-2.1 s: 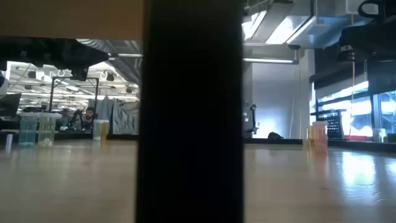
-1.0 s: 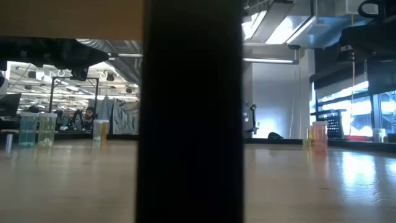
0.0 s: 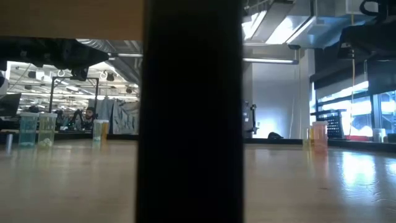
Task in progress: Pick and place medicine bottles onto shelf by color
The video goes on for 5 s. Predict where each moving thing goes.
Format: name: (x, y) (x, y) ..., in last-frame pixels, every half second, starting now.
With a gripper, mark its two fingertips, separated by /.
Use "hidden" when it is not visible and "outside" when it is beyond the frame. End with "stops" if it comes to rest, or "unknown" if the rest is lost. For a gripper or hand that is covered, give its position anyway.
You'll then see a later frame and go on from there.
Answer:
left gripper: (109, 56)/(107, 58) outside outside outside outside outside (61, 76)/(69, 69) (59, 84)/(69, 79) (56, 90)/(64, 87) (51, 109)/(57, 104) (48, 116)/(54, 112)
right gripper: (340, 39)/(338, 57) (336, 35)/(338, 58) (327, 40)/(337, 65) (326, 40)/(338, 68) (326, 40)/(338, 68) (326, 40)/(338, 68) (326, 40)/(338, 68) (329, 28)/(341, 56) (324, 19)/(337, 43) (321, 12)/(335, 37) (321, 12)/(335, 37)

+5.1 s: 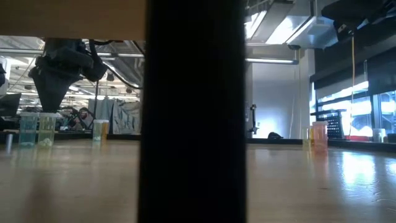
pale yellow pill bottle: (46, 130) (46, 130) (46, 130) (43, 129) (40, 129) (39, 129) (39, 129) (38, 129) (41, 123) (55, 91) (67, 43)
left gripper: (48, 117)/(53, 113) (49, 117)/(56, 113) (51, 118)/(58, 113) (51, 117)/(57, 113) (46, 115)/(52, 113) (45, 114)/(49, 114) (43, 117)/(46, 118) (40, 119)/(42, 121) (42, 114)/(45, 116) (55, 80)/(58, 81) (66, 30)/(68, 31)

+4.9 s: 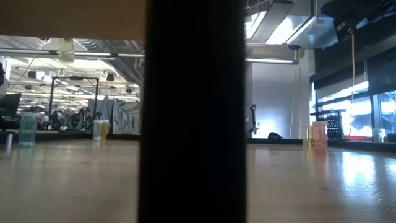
right gripper: (321, 9)/(335, 35) (319, 9)/(335, 35) (320, 6)/(335, 28) (316, 0)/(330, 15) (307, 0)/(322, 11) stops

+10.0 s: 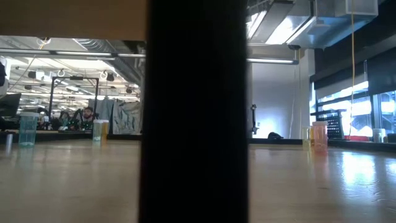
pink pill bottle: (320, 136) (320, 136) (320, 136) (320, 136) (320, 136) (320, 136) (320, 136) (321, 136) (322, 136) (316, 131) (291, 104)
right gripper: outside outside outside (299, 33)/(308, 43) (298, 60)/(310, 66) (305, 88)/(318, 91) (311, 116)/(327, 116) (314, 127)/(328, 126) (315, 128)/(326, 126) (310, 123)/(321, 121) (286, 94)/(298, 94)

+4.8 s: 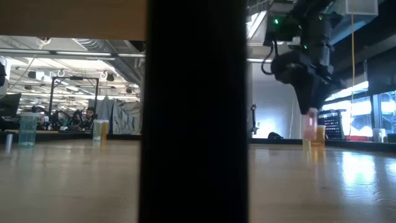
pink pill bottle: (310, 124) (263, 74) (243, 54) hidden hidden hidden hidden hidden hidden hidden hidden
right gripper: (304, 115)/(316, 113) (260, 64)/(272, 66) (244, 43)/(254, 49) (226, 38)/(236, 45) (221, 36)/(231, 42) (220, 35)/(230, 41) stops

